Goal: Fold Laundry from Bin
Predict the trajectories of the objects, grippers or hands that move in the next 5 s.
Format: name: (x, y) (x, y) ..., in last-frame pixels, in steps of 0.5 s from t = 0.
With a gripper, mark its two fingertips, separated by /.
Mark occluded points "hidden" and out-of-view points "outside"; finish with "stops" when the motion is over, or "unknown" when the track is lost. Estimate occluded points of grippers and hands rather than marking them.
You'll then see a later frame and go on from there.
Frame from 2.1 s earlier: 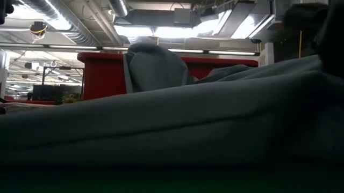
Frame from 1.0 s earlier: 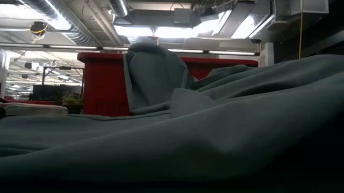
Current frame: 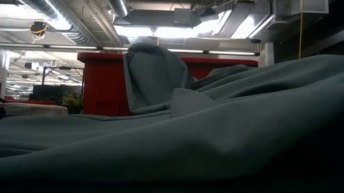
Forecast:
grey-green garment: (188, 121) (188, 120) (188, 120) (187, 128) (187, 132) stops

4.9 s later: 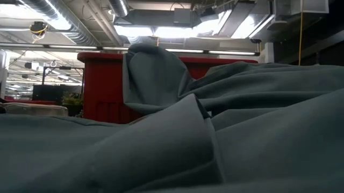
grey-green garment: (187, 134) (187, 134) (187, 134) (185, 134) (185, 134) (182, 132) (178, 130) (175, 128) (165, 118) (170, 107) (181, 108)

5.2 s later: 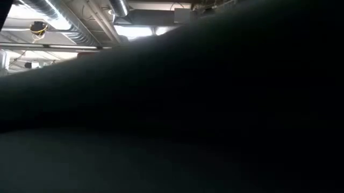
grey-green garment: (183, 110) (184, 117) (184, 127) (183, 129) stops

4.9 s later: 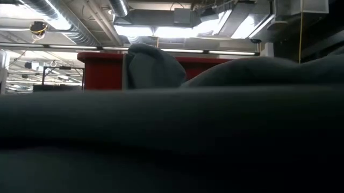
left gripper: outside outside outside (100, 56)/(157, 71) (14, 52)/(124, 82) (22, 54)/(126, 82) (20, 55)/(126, 82) (19, 55)/(125, 82) (19, 56)/(125, 82) (77, 62)/(145, 77) (205, 61)/(224, 50)

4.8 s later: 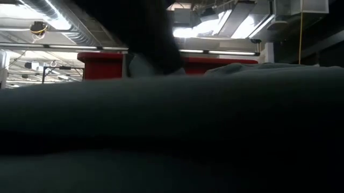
grey-green garment: (179, 128) (179, 128) (179, 128) (179, 128) (179, 129) (179, 130) (179, 130) (193, 133) (190, 124) (180, 117) (178, 117)
left gripper: (162, 71)/(175, 70) (270, 46)/(298, 20) (258, 71)/(278, 65) (248, 87)/(264, 85) (224, 85)/(238, 82) (199, 82)/(211, 80) (175, 79)/(185, 77) (75, 130)/(91, 128) outside outside outside

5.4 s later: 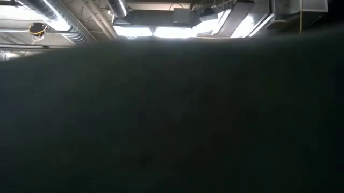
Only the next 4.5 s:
left gripper: outside outside (118, 62)/(134, 60) (125, 61)/(140, 60) (134, 60)/(141, 60) outside outside outside outside outside

